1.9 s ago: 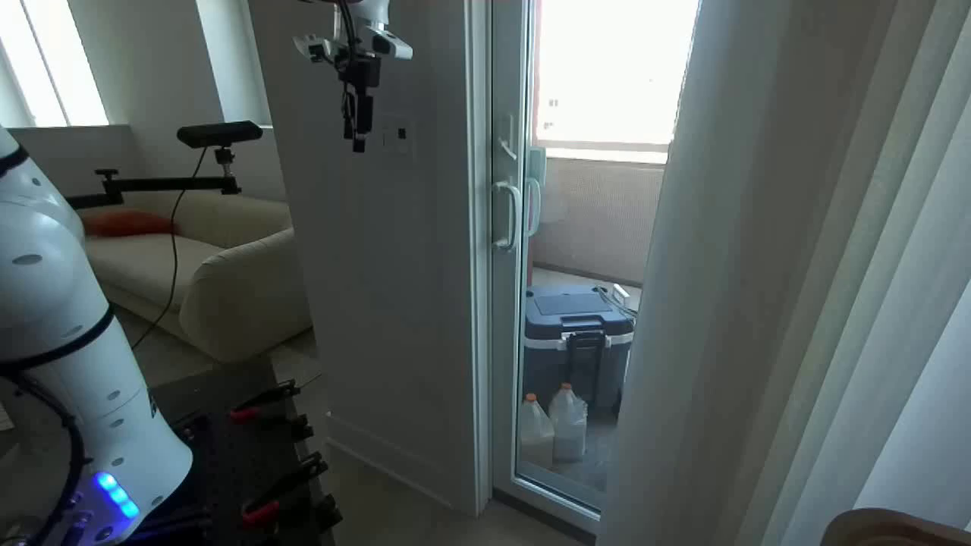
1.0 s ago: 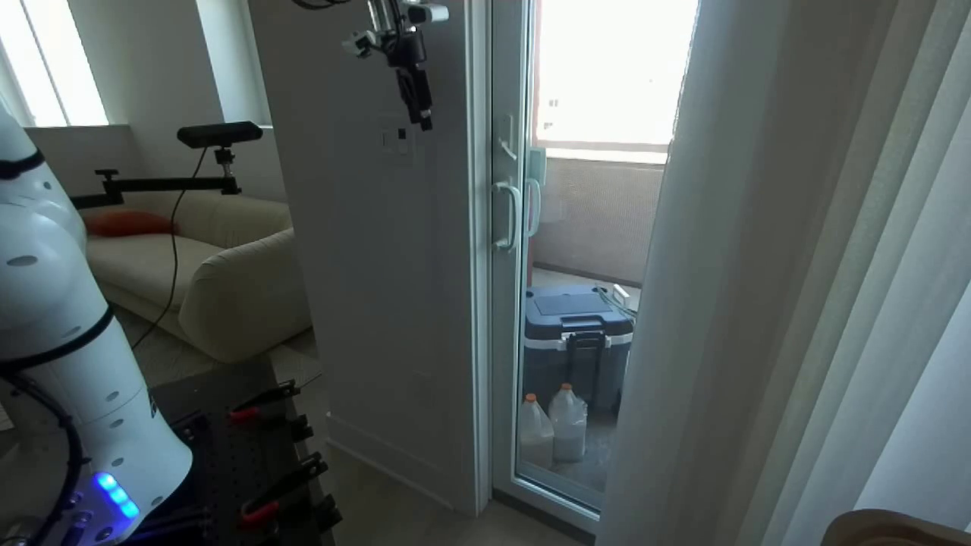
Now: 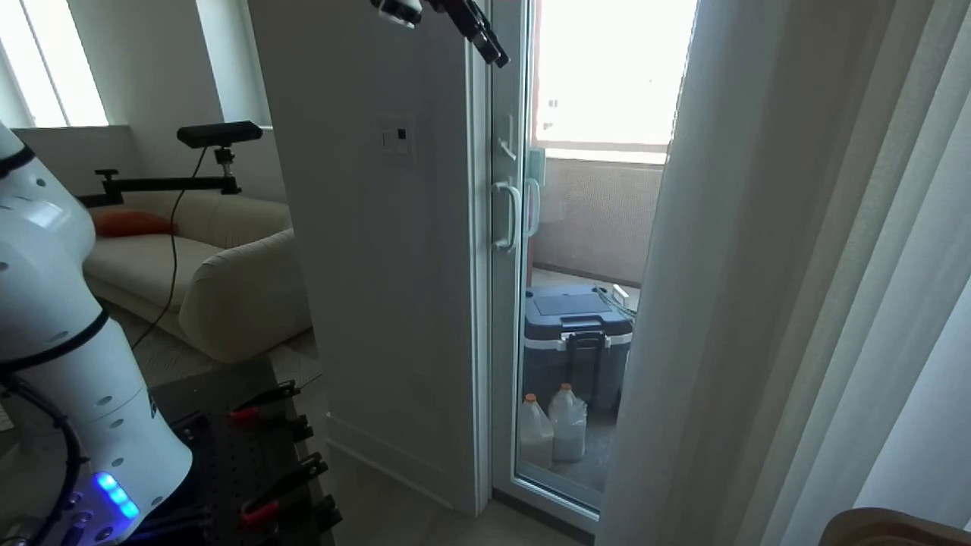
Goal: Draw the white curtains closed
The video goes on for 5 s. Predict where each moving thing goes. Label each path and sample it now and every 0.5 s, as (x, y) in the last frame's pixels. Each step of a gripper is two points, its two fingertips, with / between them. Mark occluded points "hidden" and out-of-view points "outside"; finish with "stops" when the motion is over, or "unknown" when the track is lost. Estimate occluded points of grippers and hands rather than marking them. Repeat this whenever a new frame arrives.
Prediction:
white curtain: (804, 273) (804, 273) (804, 273) (804, 273) (804, 273) (804, 273) (810, 273) (812, 273) (813, 273) (798, 273) (771, 273)
gripper: (496, 57)/(505, 62) (556, 28)/(556, 47) (613, 15)/(609, 41) outside/(654, 27) outside/(695, 29) outside/(726, 29) outside/(751, 17) (757, 1)/(753, 8) (740, 4)/(737, 11) (687, 8)/(685, 14) outside/(632, 6)

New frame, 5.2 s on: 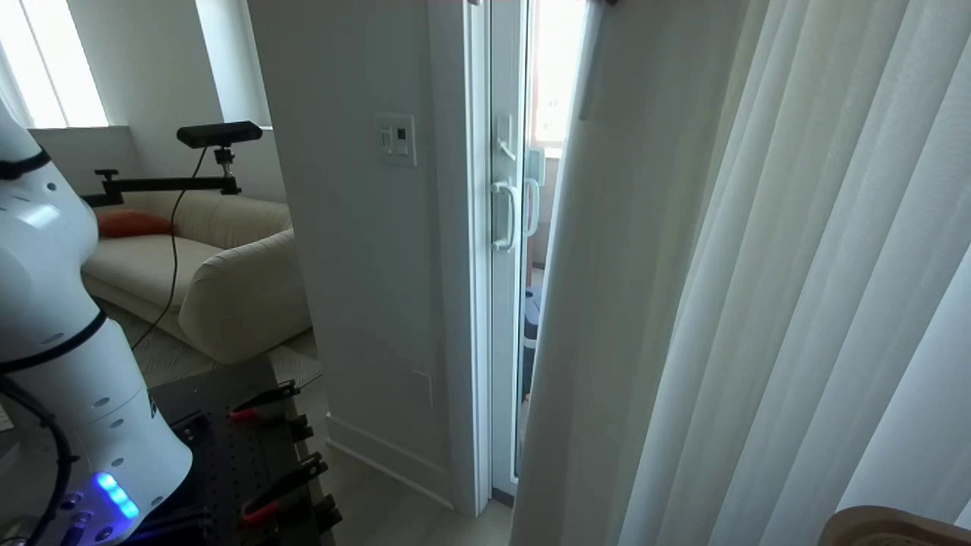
white curtain: (760, 273) (731, 273) (710, 272) (695, 270) (680, 270) (686, 270) (686, 270) (686, 270) (690, 270) (712, 269) (714, 268)
gripper: outside/(613, 2) (551, 11)/(545, 16) (487, 25)/(481, 28) (438, 17)/(432, 20) (420, 18)/(414, 20) (413, 18)/(407, 20) (413, 19)/(407, 21) (409, 19)/(403, 20) (412, 52)/(408, 52) (347, 143)/(342, 140) (298, 164)/(291, 163)

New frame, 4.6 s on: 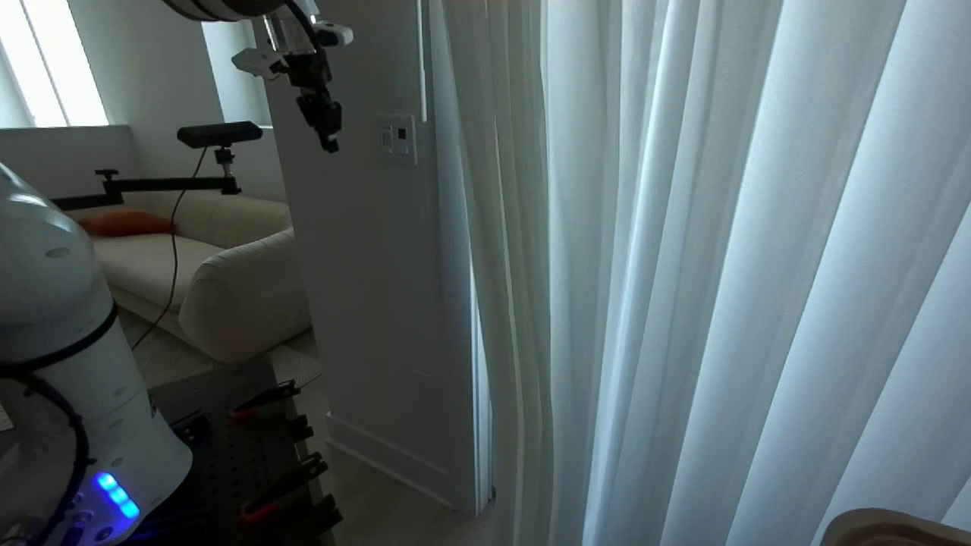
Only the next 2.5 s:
white curtain: (716, 268) (714, 268) (707, 268) (688, 269) stops
gripper: (335, 150)/(330, 148) (293, 163)/(285, 162) (311, 126)/(282, 133) (348, 93)/(318, 97) (380, 65)/(349, 64) unknown

